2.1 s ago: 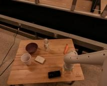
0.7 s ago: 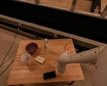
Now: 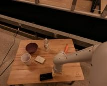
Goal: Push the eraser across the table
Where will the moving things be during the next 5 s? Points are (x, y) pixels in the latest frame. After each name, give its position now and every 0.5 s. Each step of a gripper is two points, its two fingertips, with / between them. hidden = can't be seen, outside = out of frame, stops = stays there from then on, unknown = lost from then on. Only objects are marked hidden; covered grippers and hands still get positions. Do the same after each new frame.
black rectangular eraser: (46, 77) (44, 78) (42, 78) (40, 78) (38, 78) (36, 78) (33, 78) (30, 78) (27, 78) (24, 78) (22, 78)
robot's right gripper: (52, 77)/(60, 74) (50, 79)/(58, 75) (48, 81)/(57, 77) (46, 81)/(55, 77) (44, 81)/(53, 76) (42, 81)/(50, 76) (39, 81)/(47, 75) (36, 81)/(44, 75) (33, 82)/(41, 76) (30, 82)/(38, 75) (28, 82)/(36, 75)

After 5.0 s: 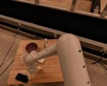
black rectangular eraser: (22, 78) (20, 78) (18, 77) stops
robot's right gripper: (28, 82)/(36, 75) (26, 82)/(34, 74) (24, 82)/(32, 74) (24, 82)/(32, 74) (28, 79)/(35, 71) (33, 78)/(40, 69) (41, 71)/(47, 63) (42, 71)/(44, 68) (40, 76)/(41, 73) (37, 78)/(38, 76) (33, 81)/(34, 78)

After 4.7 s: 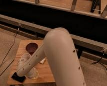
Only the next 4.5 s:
black rectangular eraser: (18, 77) (18, 77) (18, 77) (18, 77) (15, 78) (13, 78) (11, 79) hidden hidden hidden
robot's right gripper: (36, 80)/(37, 77) (31, 81)/(32, 78) (29, 81)/(30, 79) (26, 82)/(27, 79) (23, 83)/(23, 80) (20, 83)/(20, 80) (17, 83)/(18, 80) (16, 82)/(16, 79) (11, 82)/(12, 79) (12, 79)/(12, 76)

